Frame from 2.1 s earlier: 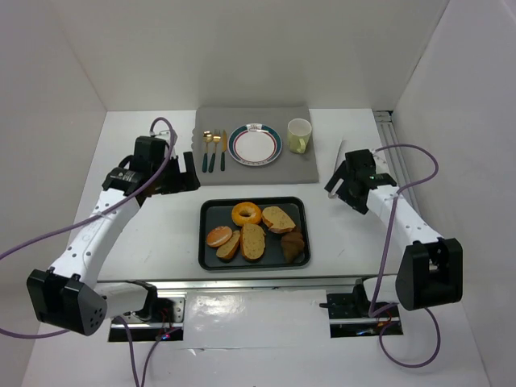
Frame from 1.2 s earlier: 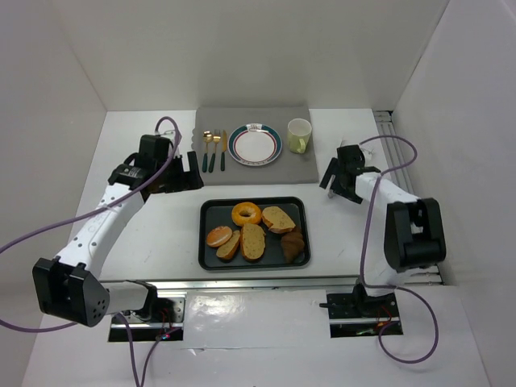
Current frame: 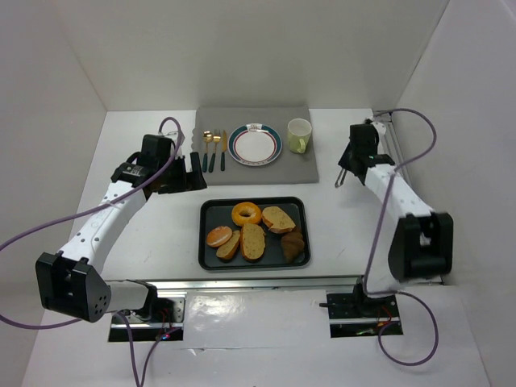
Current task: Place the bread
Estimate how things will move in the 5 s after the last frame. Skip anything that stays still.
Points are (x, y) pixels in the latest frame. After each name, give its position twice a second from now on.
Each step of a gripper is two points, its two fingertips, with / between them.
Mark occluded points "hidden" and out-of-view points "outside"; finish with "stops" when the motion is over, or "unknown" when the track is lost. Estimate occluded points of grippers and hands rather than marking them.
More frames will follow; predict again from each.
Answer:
metal tongs: (348, 160) (283, 199) (268, 229) (258, 245) (261, 256) (253, 259) (253, 255) (261, 239) (266, 208) (268, 164) (267, 143)
small bread slice: (229, 246) (229, 246) (229, 246) (229, 246) (229, 246) (229, 245) (230, 240) (234, 227) (240, 190) (252, 149) (257, 135)
robot's left gripper: (179, 188)/(205, 185) (170, 182)/(197, 177) (161, 179)/(189, 171) (163, 179)/(191, 172) (164, 179)/(192, 172) (166, 184)/(193, 177) stops
robot's right gripper: (345, 162)/(349, 163) (281, 205)/(288, 204) (263, 238)/(272, 234) (259, 248)/(269, 245) (261, 259)/(272, 255) (255, 262)/(268, 257) (255, 257)/(263, 254) (263, 246)/(270, 245) (261, 204)/(268, 203) (271, 149)/(277, 149) (263, 152)/(275, 151)

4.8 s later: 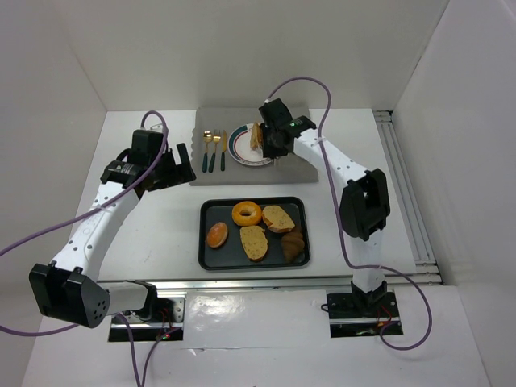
metal tongs: (268, 148) (266, 138) (266, 189) (275, 233) (289, 248) (290, 251) (285, 252) (283, 249) (281, 244) (281, 240) (285, 227)
long bread slice: (254, 243) (254, 243) (254, 243) (254, 243) (254, 243) (251, 242) (247, 241) (245, 240) (246, 241) (247, 240) (251, 228)
robot's right gripper: (267, 155)/(274, 154) (264, 144)/(277, 143) (262, 188)/(273, 184) (274, 239)/(285, 234) (293, 253)/(305, 248) (289, 261)/(302, 256) (283, 256)/(292, 254) (281, 255)/(291, 252) (281, 244)/(291, 243) (280, 247)/(288, 246) (287, 231)/(292, 231)

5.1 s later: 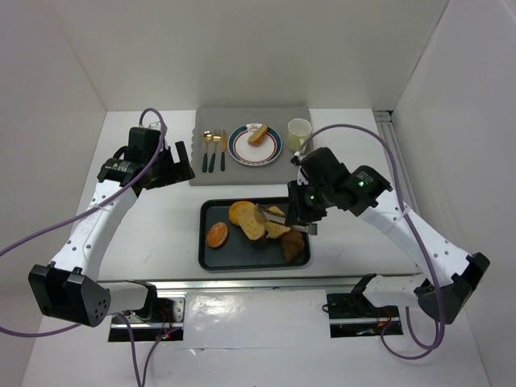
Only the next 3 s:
metal tongs: (286, 221) (276, 185) (269, 149) (265, 141) (274, 132) (337, 150) (348, 162)
long bread slice: (252, 222) (246, 184) (248, 147) (247, 141) stops
robot's right gripper: (287, 223)/(292, 222) (274, 180)/(279, 179) (267, 145)/(272, 145) (263, 146)/(271, 146) (268, 133)/(278, 133) (346, 149)/(357, 153) (344, 166)/(353, 170)

